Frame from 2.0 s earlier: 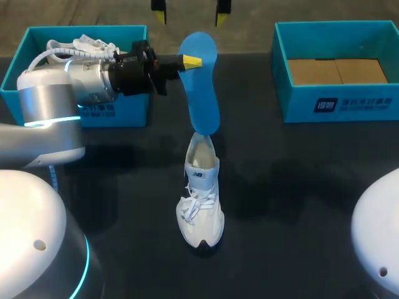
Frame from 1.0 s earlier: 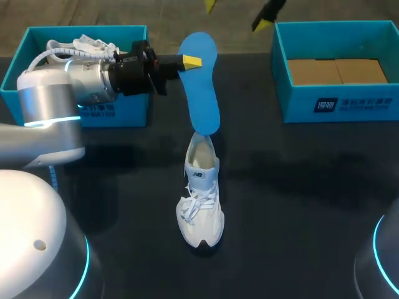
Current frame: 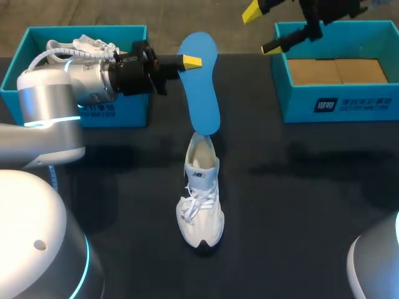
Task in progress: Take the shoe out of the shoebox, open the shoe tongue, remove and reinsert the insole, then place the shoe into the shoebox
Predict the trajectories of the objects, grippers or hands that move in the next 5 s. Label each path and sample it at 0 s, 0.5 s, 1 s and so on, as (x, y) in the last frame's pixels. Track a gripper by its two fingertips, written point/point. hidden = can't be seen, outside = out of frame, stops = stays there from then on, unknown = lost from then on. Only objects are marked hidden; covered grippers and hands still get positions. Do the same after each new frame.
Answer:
blue and black insole: (201, 81) (201, 81) (201, 81) (201, 81) (198, 76) (195, 61) (195, 50) (195, 46) (196, 52) (196, 57) (195, 59)
robot's left gripper: (201, 64)/(201, 63) (201, 64)/(201, 63) (201, 64)/(201, 63) (201, 64)/(201, 63) (201, 63)/(200, 62) (197, 51)/(197, 51) (197, 49)/(197, 49) (197, 49)/(197, 50) (199, 54)/(199, 56) (199, 57)/(199, 59) (199, 59)/(199, 61)
robot's right gripper: (244, 22)/(261, 50) (250, 37)/(256, 69) (253, 40)/(254, 73) (258, 60)/(260, 87) stops

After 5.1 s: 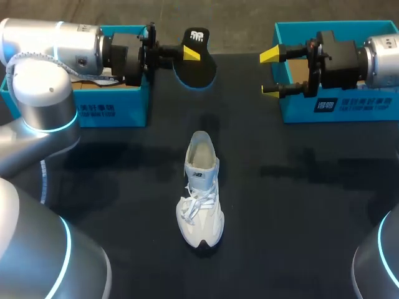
blue and black insole: (195, 59) (204, 64) (220, 62) (225, 62) (227, 63) (228, 59) (225, 53) (220, 50) (215, 47) (210, 54) (205, 68)
robot's left gripper: (199, 59)/(199, 61) (208, 65)/(207, 67) (224, 63)/(224, 64) (231, 62)/(231, 63) (231, 61)/(231, 63) (220, 58)/(219, 75) (190, 72)/(181, 99) (184, 93)/(167, 113) (186, 92)/(168, 113) (180, 92)/(164, 111) (177, 95)/(163, 115)
robot's right gripper: (260, 61)/(262, 88) (253, 62)/(256, 90) (237, 64)/(241, 86) (230, 68)/(232, 79) (229, 73)/(229, 74) (231, 74)/(231, 75) (226, 62)/(226, 63) (217, 65)/(217, 65) (216, 65)/(217, 65) (213, 72)/(213, 71) (207, 95)/(207, 95)

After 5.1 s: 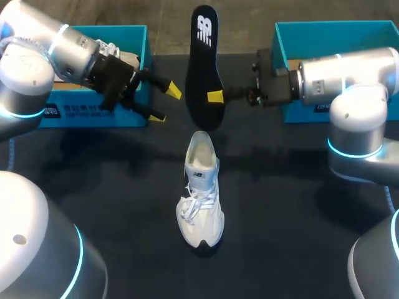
blue and black insole: (204, 70) (204, 71) (203, 75) (200, 82) (199, 85) (201, 84) (202, 88) (201, 94) (199, 99) (198, 104) (198, 110)
robot's left gripper: (179, 97)/(165, 118) (181, 99)/(166, 119) (179, 99)/(165, 121) (168, 106)/(153, 130) (165, 110)/(151, 140) (165, 111)/(150, 141) (171, 110)/(151, 138) (174, 105)/(150, 131) (176, 104)/(153, 130) (180, 107)/(158, 132) (188, 112)/(165, 137)
robot's right gripper: (208, 98)/(208, 97) (208, 97)/(209, 97) (207, 103)/(207, 102) (204, 109)/(204, 109) (203, 109)/(203, 108) (206, 110)/(206, 109) (208, 115)/(208, 115) (202, 118)/(202, 117) (199, 123)/(199, 123) (202, 128)/(202, 128) (201, 134)/(202, 134)

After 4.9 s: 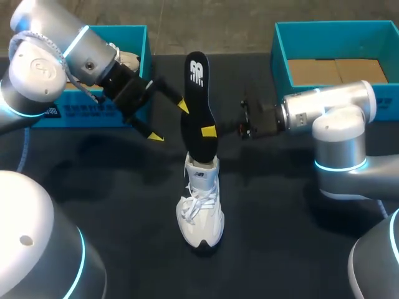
blue and black insole: (198, 109) (195, 115) (195, 122) (197, 130) (199, 133) (199, 132) (199, 134) (198, 139) (198, 145) (199, 149) (199, 149)
robot's right gripper: (202, 133)/(202, 132) (199, 138)/(199, 137) (199, 145)/(199, 144) (200, 155)/(200, 154) (199, 155)/(200, 152) (196, 150)/(197, 146) (193, 145)/(193, 145) (194, 154)/(194, 153) (195, 161)/(195, 160) (194, 162)/(194, 161) (195, 153)/(195, 153)

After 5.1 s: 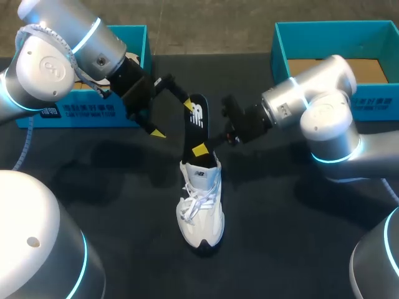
blue and black insole: (199, 149) (198, 159) (199, 160) (199, 166) (198, 175) (199, 175) (200, 179) (200, 184) (200, 184) (200, 186) (200, 190)
robot's right gripper: (194, 153)/(194, 153) (195, 166)/(195, 166) (193, 159)/(194, 156) (195, 156)/(195, 156) (194, 171)/(194, 170) (192, 160)/(193, 157) (195, 158)/(195, 158) (195, 168)/(195, 168) (195, 158)/(196, 155) (194, 152)/(194, 152) (194, 161)/(194, 161)

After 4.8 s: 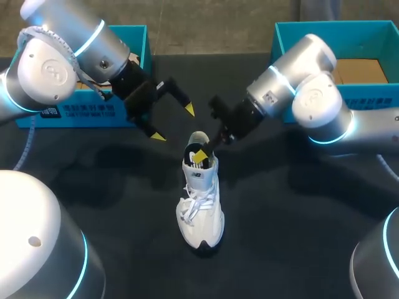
robot's left gripper: (191, 115)/(166, 137) (192, 116)/(166, 137) (190, 115)/(165, 137) (173, 105)/(149, 128) (143, 90)/(118, 114) (120, 78)/(96, 102) (100, 62)/(76, 88) (106, 62)/(81, 88) (109, 60)/(85, 85) stops
robot's right gripper: (194, 161)/(195, 161) (192, 159)/(193, 156) (190, 149)/(192, 144) (197, 133)/(199, 131) (205, 134)/(205, 134) (204, 130)/(204, 130) (205, 131)/(205, 131) (197, 140)/(197, 140) (200, 158)/(200, 158) (200, 172)/(200, 172) (206, 179)/(206, 179)

